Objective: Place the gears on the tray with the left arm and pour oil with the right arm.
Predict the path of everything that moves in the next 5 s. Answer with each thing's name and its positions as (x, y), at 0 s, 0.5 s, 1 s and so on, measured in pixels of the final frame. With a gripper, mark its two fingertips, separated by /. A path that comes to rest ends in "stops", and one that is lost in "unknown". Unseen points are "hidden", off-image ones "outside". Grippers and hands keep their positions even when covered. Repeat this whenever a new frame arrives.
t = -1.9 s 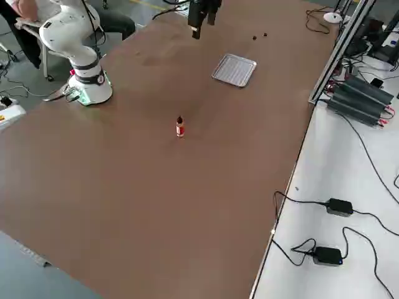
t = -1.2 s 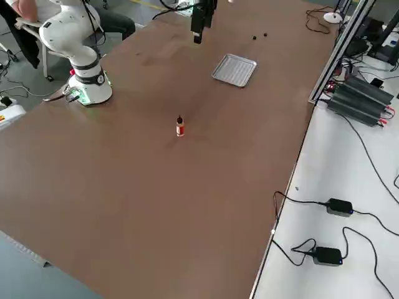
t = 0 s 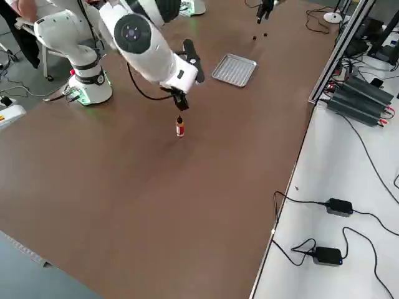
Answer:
small oil bottle with black cap: (180, 126) hidden hidden hidden (180, 126) (180, 126) (181, 126) (183, 124) (189, 119) (194, 111) (199, 103)
left gripper: (184, 110)/(181, 93) (186, 133)/(173, 120) (186, 132)/(173, 121) (187, 132)/(173, 121) (187, 131)/(173, 122) (186, 129)/(175, 123) (186, 127)/(177, 123) (187, 124)/(180, 121) (193, 119)/(185, 117) (198, 112)/(190, 110) (203, 105)/(194, 102)
right gripper: (259, 23)/(266, 19) (252, 35)/(259, 32) (252, 37)/(259, 34) (252, 39)/(258, 36) (252, 40)/(257, 37) (252, 40)/(256, 38) (252, 40)/(256, 38) (252, 40)/(255, 38) (252, 39)/(255, 38) (251, 37)/(253, 35) (247, 36)/(249, 34)

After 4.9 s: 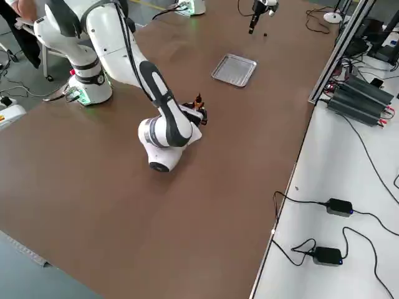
small oil bottle with black cap: (198, 104) (200, 100) (204, 94) (206, 90) (208, 87) (210, 83) (211, 80) (212, 76) (211, 73) stops
small black gear: (251, 32) (238, 44) (231, 56) (230, 65) (230, 68) (230, 70) stops
left gripper: (203, 106)/(194, 103) (205, 101)/(196, 99) (208, 96)/(199, 93) (211, 92)/(202, 89) (212, 89)/(204, 86) (214, 86)/(205, 83) (215, 83)/(207, 79) (216, 79)/(208, 76) (215, 76)/(206, 73) stops
right gripper: (250, 34)/(252, 32) (237, 45)/(239, 43) (230, 57)/(233, 55) (233, 64)/(236, 61) (244, 59)/(246, 56) (255, 54)/(257, 51) (264, 48)/(267, 44) (272, 39)/(275, 35) (275, 34)/(279, 30) (272, 34)/(278, 29) (272, 33)/(278, 28)

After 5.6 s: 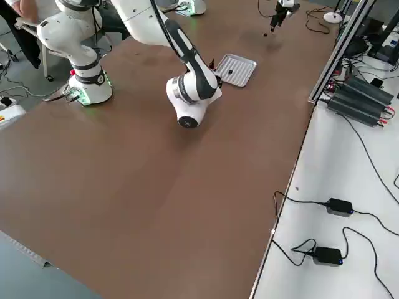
small oil bottle with black cap: (211, 69) (211, 69) (212, 69) (212, 68) (213, 68) (214, 67) (214, 67) (215, 66) (217, 65) (218, 64) (222, 61)
small black gear: (265, 34) (265, 34) (265, 34) (265, 34) (265, 34) (265, 35) (265, 35) (254, 39) (245, 45) (238, 53) (234, 58)
left gripper: (215, 72)/(206, 69) (215, 72)/(206, 69) (216, 71)/(207, 68) (217, 70)/(208, 67) (217, 70)/(209, 67) (218, 70)/(209, 66) (219, 69)/(210, 66) (219, 69)/(211, 66) (221, 67)/(212, 64) (223, 66)/(214, 63) (226, 63)/(217, 60)
right gripper: (272, 31)/(279, 26) (264, 37)/(269, 34) (264, 36)/(268, 34) (264, 36)/(266, 34) (264, 36)/(266, 34) (264, 37)/(266, 34) (264, 37)/(266, 34) (252, 40)/(255, 38) (244, 47)/(247, 45) (237, 55)/(239, 53) (235, 58)/(238, 56)

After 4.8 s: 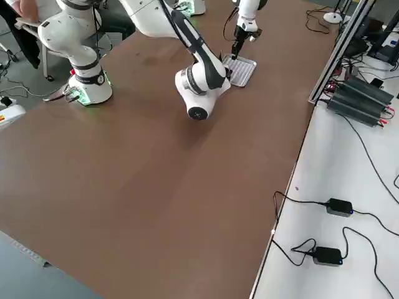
small oil bottle with black cap: (219, 63) (225, 57) (230, 51) (232, 47) (233, 45) (234, 42) (234, 41) (235, 42) (236, 47) (237, 52) (238, 57)
left gripper: (224, 65)/(215, 62) (229, 59)/(220, 57) (234, 54)/(225, 51) (236, 50)/(228, 47) (236, 48)/(229, 43) (236, 45)/(230, 40) (236, 45)/(231, 39) (236, 46)/(233, 39) (236, 51)/(235, 44) (236, 56)/(237, 49) (236, 60)/(239, 54)
right gripper: (233, 59)/(235, 57) (239, 57)/(243, 54) (246, 56)/(250, 52) (255, 46)/(260, 41) (266, 30)/(272, 26) (278, 15)/(284, 10) outside outside outside outside outside

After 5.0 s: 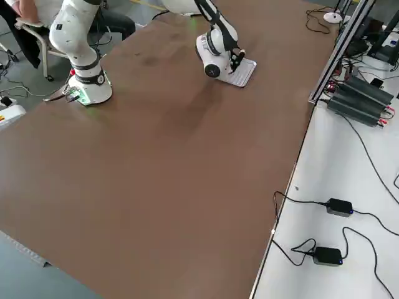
small oil bottle with black cap: (238, 57) (236, 60) (234, 63) (233, 65) (234, 66) hidden hidden hidden (190, 92) (181, 102) (174, 112)
left gripper: (236, 60)/(239, 54) (234, 63)/(238, 57) (232, 65)/(237, 60) (231, 67)/(236, 63) (232, 69)/(236, 64) (230, 74)/(231, 67) (226, 79)/(223, 72) (209, 87)/(205, 80) (193, 95)/(186, 89) (185, 105)/(177, 100) (179, 114)/(170, 110)

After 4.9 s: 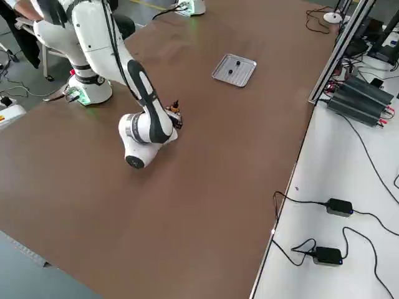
small oil bottle with black cap: (175, 111) (173, 114) (171, 118) (170, 121) stops
left gripper: (179, 113)/(170, 109) (177, 116)/(169, 112) (176, 119)/(167, 116) (174, 122)/(165, 119) (178, 124)/(162, 118) (179, 120)/(160, 111) (178, 111)/(158, 100) (177, 101)/(156, 89) (182, 88)/(168, 76) (189, 74)/(184, 62) (196, 59)/(199, 49)

